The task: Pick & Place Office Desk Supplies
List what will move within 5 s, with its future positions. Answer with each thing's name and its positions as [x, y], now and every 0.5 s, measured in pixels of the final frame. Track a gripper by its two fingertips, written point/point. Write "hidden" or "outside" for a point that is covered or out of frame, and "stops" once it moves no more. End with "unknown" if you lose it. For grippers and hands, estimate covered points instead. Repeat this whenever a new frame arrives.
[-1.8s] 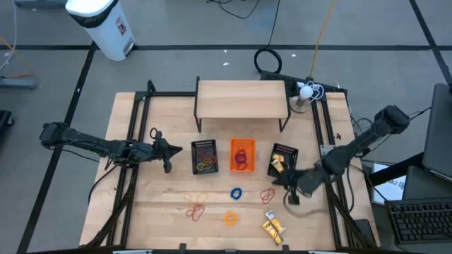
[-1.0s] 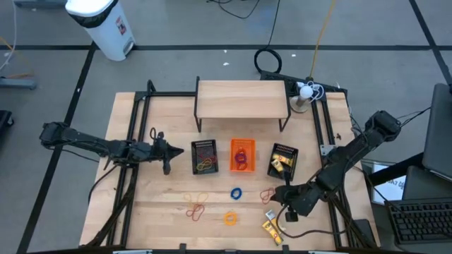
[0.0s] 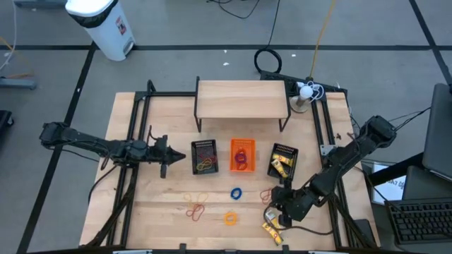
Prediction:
yellow and white snack packet: [275, 222] [275, 222] [275, 222] [275, 222] [275, 220] [273, 219] [269, 214] [263, 204] [264, 173] [281, 151] [286, 145]
robot's right gripper: [268, 207]/[268, 207] [274, 218]/[274, 217] [278, 224]/[281, 217] [276, 232]/[280, 224] [279, 223]/[282, 216] [277, 224]/[279, 218] [271, 218]/[272, 215] [261, 205]/[261, 202] [255, 175]/[255, 172] [280, 149]/[280, 146] [286, 144]/[286, 141]

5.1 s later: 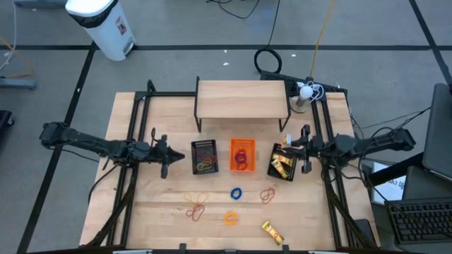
yellow and white snack packet: [286, 145] [285, 145] [284, 146] [283, 147] [279, 156] [280, 166] [280, 170] stops
robot's right gripper: [286, 145]/[286, 142] [285, 147]/[285, 144] [285, 147]/[285, 144] [284, 147]/[284, 144] [275, 157]/[276, 155] [283, 171]/[283, 169] [285, 173]/[287, 167] [275, 166]/[274, 157] [279, 148]/[279, 148] [287, 143]/[287, 143] [286, 147]/[286, 147]

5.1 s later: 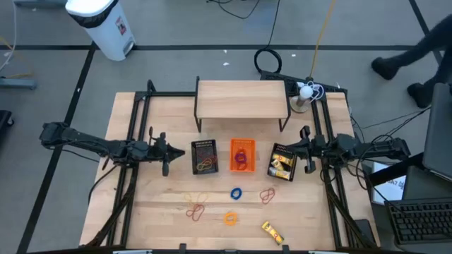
robot's left gripper: [185, 152]/[185, 153] [185, 146]/[185, 147] [185, 146]/[185, 147] [186, 161]/[186, 161] [184, 184]/[184, 185] [191, 198]/[191, 204] [194, 201]/[196, 209] [194, 198]/[195, 207] [194, 199]/[195, 207] [195, 202]/[195, 203] [192, 195]/[192, 196]

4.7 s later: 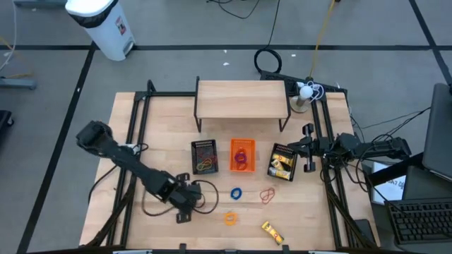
yellow rubber band: hidden hidden [190, 198] [191, 196] [192, 195] [197, 190] [197, 189] [182, 191] [168, 164] [173, 167] [171, 159]
robot's left gripper: [194, 200]/[194, 201] [190, 195]/[190, 195] [184, 196]/[184, 197] [183, 196]/[183, 198] [184, 187]/[186, 198] [188, 178]/[191, 186] [189, 184]/[189, 185] [187, 184]/[187, 184] [168, 163]/[168, 163] [173, 166]/[172, 166] [168, 158]/[168, 158]

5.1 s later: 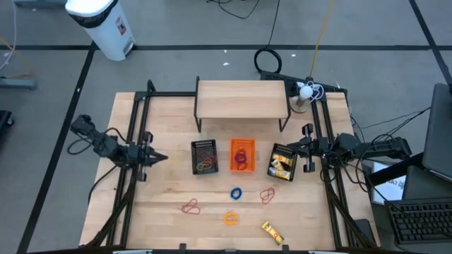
yellow rubber band: [170, 157] [177, 153] [182, 153] [186, 156] [186, 156] [187, 156] [181, 153] [176, 148] [176, 145] stops
robot's left gripper: [168, 158]/[168, 158] [172, 150]/[172, 150] [176, 160]/[177, 163] [179, 155]/[182, 163] [180, 154]/[182, 160] [183, 158]/[183, 159] [181, 159]/[181, 159] [175, 151]/[175, 151] [176, 143]/[176, 143] [170, 145]/[170, 145] [173, 148]/[173, 148]

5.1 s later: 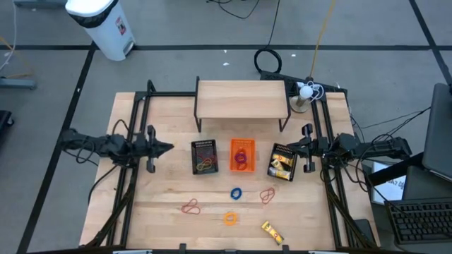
yellow rubber band: [174, 145] [194, 146] [203, 149] [206, 153] stops
robot's left gripper: [174, 146]/[174, 146] [192, 149]/[192, 149] [202, 152]/[202, 152] [203, 157]/[203, 157] [206, 154]/[207, 162] [186, 150]/[186, 150] [174, 140]/[174, 140] [173, 144]/[173, 144] [177, 150]/[177, 150] [177, 149]/[177, 149] [173, 138]/[173, 139]

